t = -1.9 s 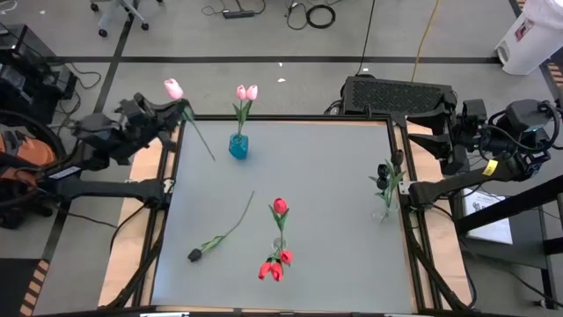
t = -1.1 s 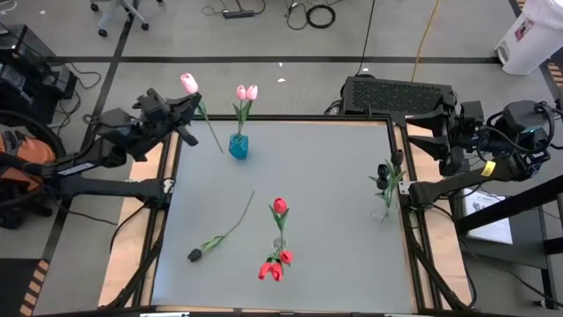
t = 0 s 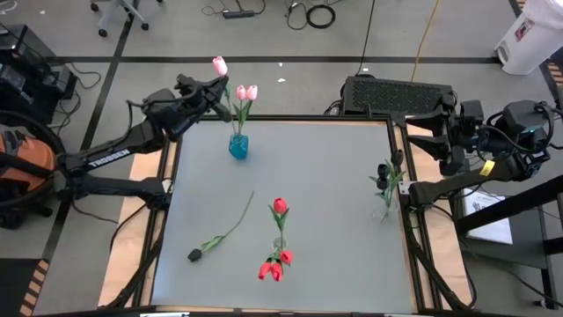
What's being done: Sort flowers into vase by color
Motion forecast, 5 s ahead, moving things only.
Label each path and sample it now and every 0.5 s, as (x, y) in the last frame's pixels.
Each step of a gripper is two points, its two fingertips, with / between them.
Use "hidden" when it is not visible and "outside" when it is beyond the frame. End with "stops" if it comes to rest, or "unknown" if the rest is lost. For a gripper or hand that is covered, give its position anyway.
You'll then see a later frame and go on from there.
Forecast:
pink tulip: (226, 92) (230, 93) (230, 97) (229, 95) (232, 96) (234, 99) (238, 116) (238, 130) stops
robot's left gripper: (227, 77)/(228, 78) (233, 80)/(234, 80) (233, 82)/(234, 83) (232, 80)/(232, 80) (234, 80)/(234, 81) (233, 80)/(237, 83) (230, 93)/(237, 99) (209, 95)/(217, 101) (209, 120)/(213, 126) (205, 157)/(208, 161) (202, 178)/(206, 182)

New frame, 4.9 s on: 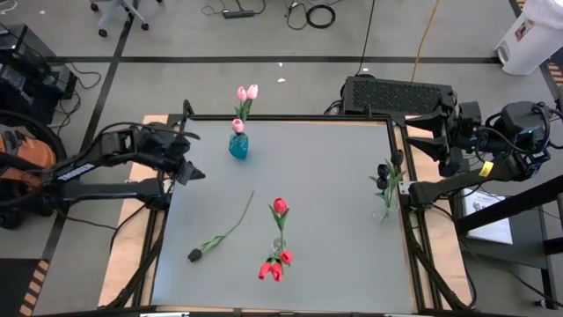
black tulip: (220, 233) (220, 233) (220, 233) (220, 233) (220, 233) (220, 233) (220, 233) (220, 232) (219, 232) (218, 229) (226, 219)
robot's left gripper: (200, 174)/(204, 177) (209, 195)/(213, 201) (210, 215)/(215, 221) (211, 230)/(215, 237) (210, 233)/(215, 241) (211, 234)/(216, 242) (212, 234)/(217, 241) (216, 237)/(219, 240) (214, 237)/(214, 237) (211, 235)/(212, 235) (219, 228)/(219, 228)

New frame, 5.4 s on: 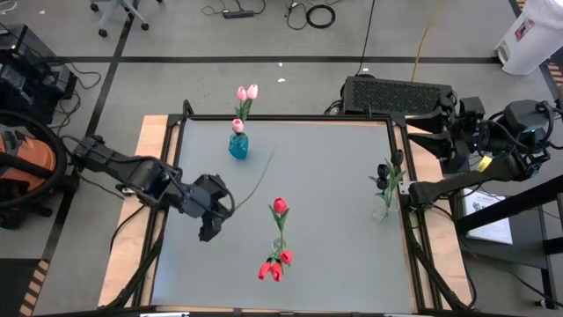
black tulip: (237, 202) (241, 193) (259, 201) (291, 193) (302, 175) (309, 169) (311, 170) (312, 171) (311, 173) (309, 175) (311, 169)
robot's left gripper: (229, 214)/(229, 214) (238, 203)/(238, 203) (263, 198)/(263, 198) (292, 197)/(292, 197) (306, 171)/(306, 170) (314, 165)/(315, 165) (318, 167)/(318, 167) (318, 166)/(318, 166) (317, 171)/(318, 171) (317, 170)/(317, 169) (317, 169)/(318, 162)
robot's right gripper: (404, 136)/(402, 122) (400, 137)/(398, 123) (378, 145)/(379, 126) (375, 146)/(377, 126) (353, 155)/(354, 135) (332, 162)/(333, 143) (321, 166)/(321, 147) (321, 162)/(321, 150) (321, 158)/(321, 156) stops

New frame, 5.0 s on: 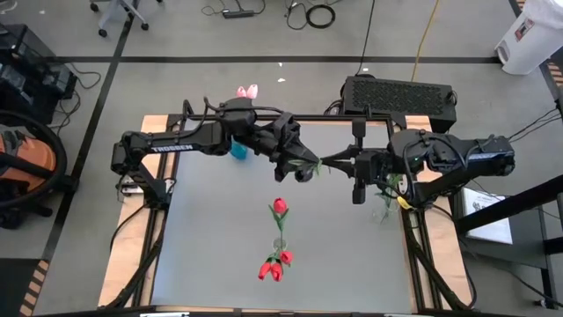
black tulip: (311, 169) (316, 158) (315, 156) (315, 161) (316, 160) (315, 158) (311, 158) (308, 159) (312, 159) (317, 158) (345, 144)
robot's left gripper: (317, 169)/(318, 162) (316, 151)/(316, 144) (317, 157)/(317, 149) (317, 162)/(316, 155) (315, 158)/(315, 157) (316, 158)/(316, 157) (315, 156)/(315, 156) (314, 155)/(314, 155) (314, 155)/(314, 155) (314, 156)/(313, 153) (309, 144)/(305, 139)
robot's right gripper: (320, 161)/(320, 161) (327, 155)/(327, 155) (329, 153)/(329, 152) (320, 155)/(320, 155) (320, 155)/(320, 153) (318, 159)/(320, 144) (315, 165)/(316, 150) (303, 169)/(304, 157) (303, 158)/(303, 157) (306, 155)/(306, 155) (324, 143)/(324, 143)

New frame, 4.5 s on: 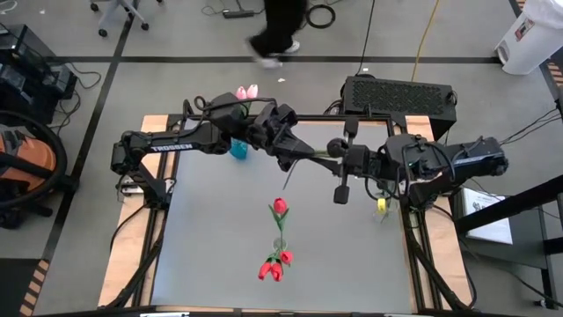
black tulip: (317, 158) (345, 144) (372, 131) (404, 124) (438, 122) (448, 138) (448, 146) (443, 147) (438, 148) stops
robot's left gripper: (314, 156)/(313, 153) (309, 144)/(305, 139) (297, 124)/(291, 120) (247, 78)/(237, 77) (211, 64)/(204, 65) (192, 68)/(191, 70) (154, 70)/(155, 72) (153, 84)/(154, 86) (136, 79)/(140, 82) (123, 75)/(130, 78) (124, 76)/(130, 79)
robot's right gripper: (306, 155)/(306, 155) (324, 143)/(324, 143) (353, 133)/(353, 133) (387, 122)/(387, 122) (415, 130)/(415, 130) (443, 142)/(443, 142) (433, 152)/(433, 152) (424, 153)/(424, 153) (419, 158)/(419, 158) (421, 151)/(421, 151) (421, 153)/(421, 153)

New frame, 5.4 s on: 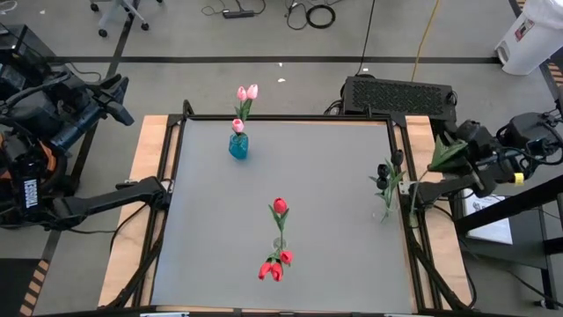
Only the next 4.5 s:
black tulip: (444, 162) (446, 165) (448, 168) (453, 175) (463, 183) (465, 186) (459, 189) (450, 194) (441, 198) (437, 200)
robot's right gripper: (425, 169)/(425, 168) (429, 174)/(429, 174) (430, 177)/(430, 177) (434, 181)/(434, 181) (448, 195)/(448, 195) (446, 191)/(446, 191) (440, 197)/(440, 197) (424, 201)/(424, 201) (418, 201)/(418, 201) (419, 200)/(419, 200)

